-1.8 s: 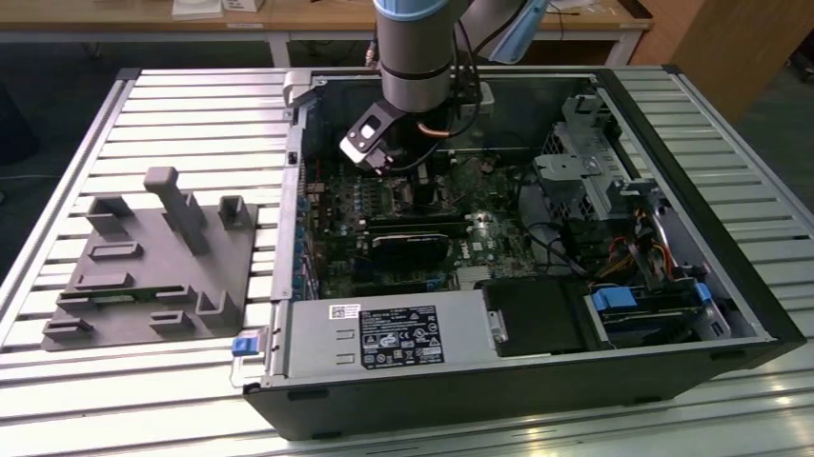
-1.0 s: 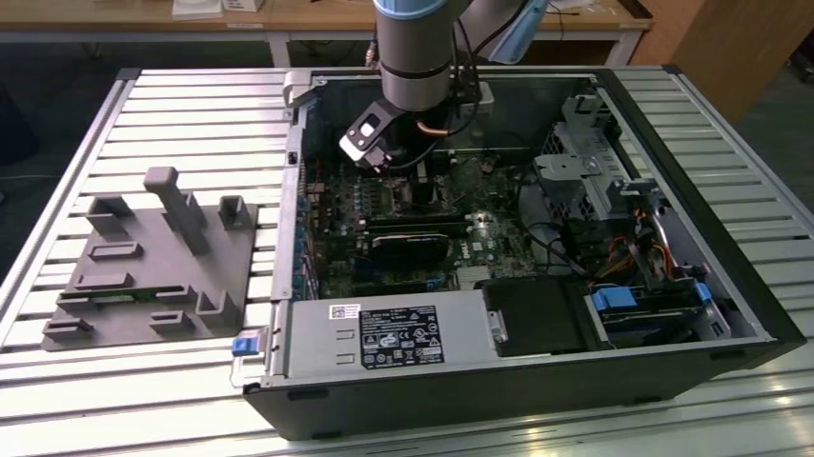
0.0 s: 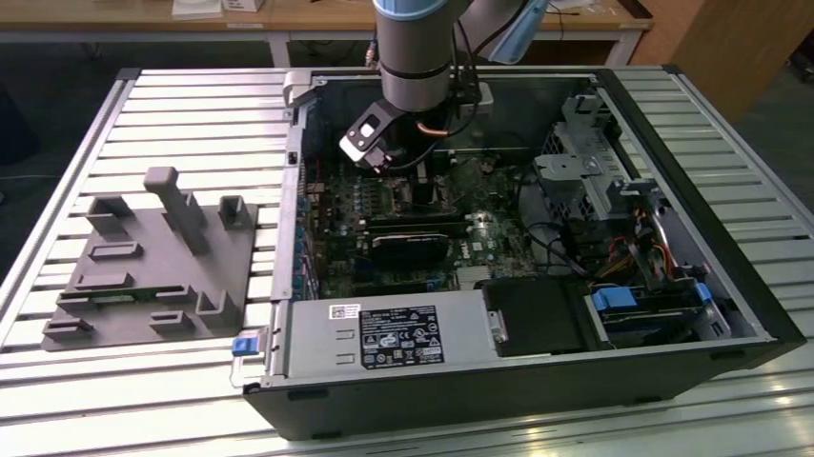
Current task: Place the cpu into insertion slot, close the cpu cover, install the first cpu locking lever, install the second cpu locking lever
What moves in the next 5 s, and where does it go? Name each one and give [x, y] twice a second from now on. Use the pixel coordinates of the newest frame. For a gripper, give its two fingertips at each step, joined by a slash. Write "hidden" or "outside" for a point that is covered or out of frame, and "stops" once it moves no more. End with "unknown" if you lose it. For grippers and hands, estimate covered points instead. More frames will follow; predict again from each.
gripper: [420, 215]/[417, 193] [420, 215]/[417, 192] [421, 216]/[417, 190] [421, 213]/[417, 187] [421, 211]/[417, 184] [421, 210]/[417, 184] [421, 207]/[418, 189] [420, 202]/[419, 195] stops

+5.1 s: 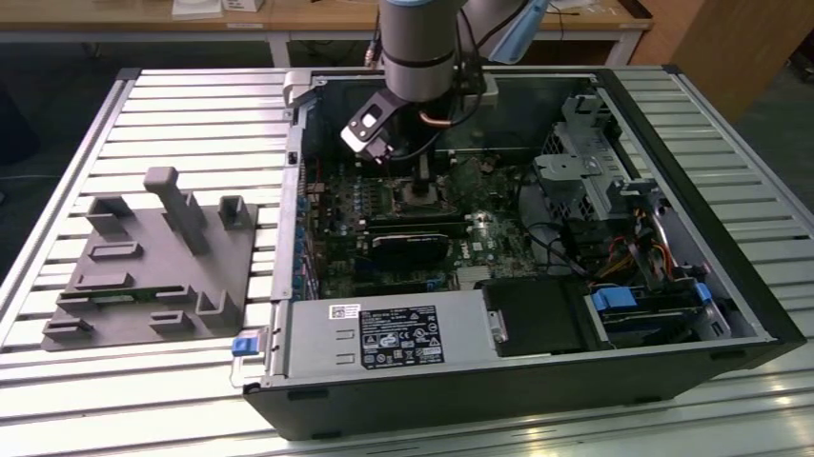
gripper: [421, 199]/[421, 199] [421, 201]/[421, 200] [421, 201]/[421, 201] [421, 202]/[421, 202] [421, 202]/[421, 202] [421, 200]/[421, 199] [422, 195]/[422, 194] [423, 188]/[423, 188] [424, 181]/[424, 181] stops

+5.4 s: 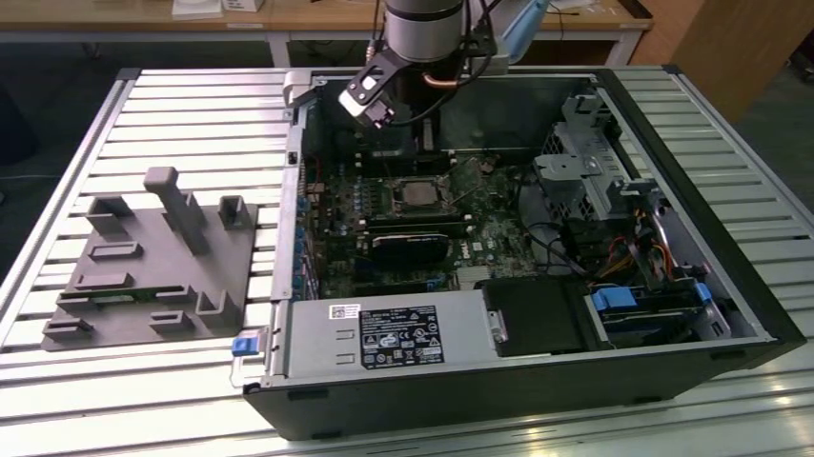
gripper: [426, 178]/[426, 177] [428, 178]/[428, 177] [431, 177]/[431, 177] [434, 177]/[434, 177] [436, 177]/[436, 177] [439, 177]/[439, 177] [444, 177]/[444, 176] [447, 176]/[447, 176] [450, 176]/[450, 176] stops

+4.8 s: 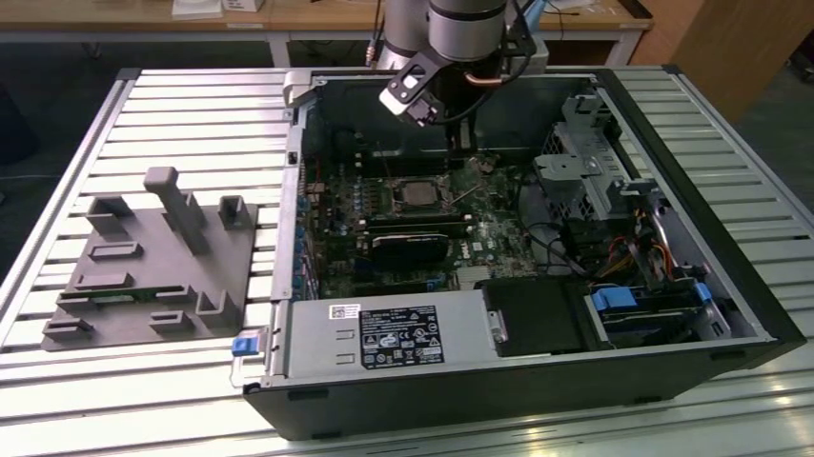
gripper: [454, 176]/[454, 175] [455, 174]/[455, 174] [456, 174]/[456, 173] [458, 174]/[458, 173] [461, 173]/[461, 173] [463, 173]/[463, 173] [467, 173]/[467, 173] [473, 173]/[473, 172] [481, 172]/[481, 172] [489, 172]/[489, 172] [494, 172]/[494, 172]

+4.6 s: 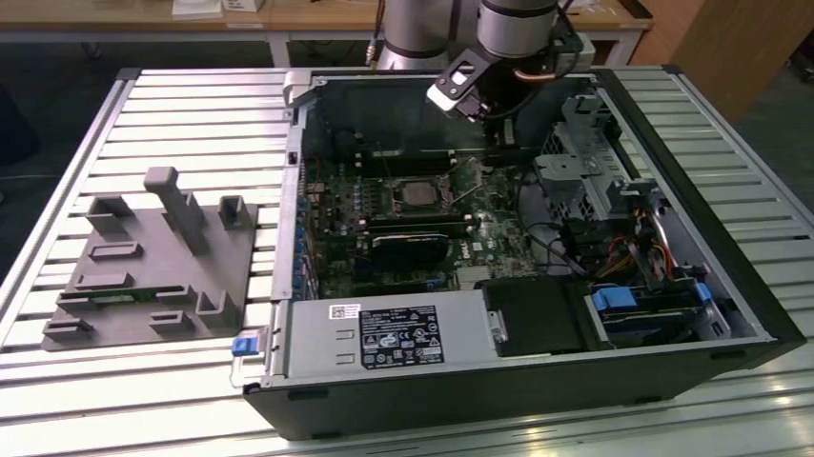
gripper: [490, 172]/[490, 171] [494, 173]/[494, 173] [493, 177]/[492, 177] [491, 181]/[491, 180] [491, 181]/[491, 180] [489, 181]/[489, 181] [489, 181]/[489, 181] [486, 181]/[486, 181] [481, 181]/[481, 181] [474, 182]/[474, 182] [465, 182]/[465, 182]

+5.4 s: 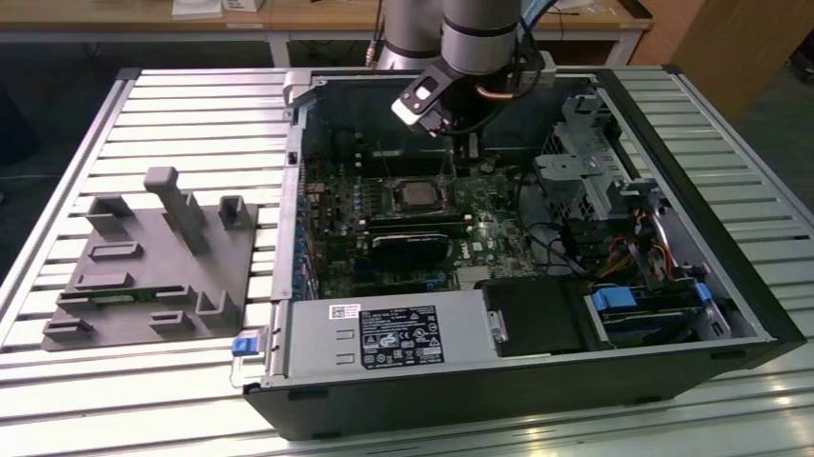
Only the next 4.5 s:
metal CPU socket cover: [449, 174] [428, 187] [420, 193] stops
gripper: [458, 183]/[458, 183] [452, 183]/[452, 183] [449, 184]/[449, 184] [445, 185]/[444, 185] [438, 188]/[438, 187] [431, 189]/[431, 189] stops

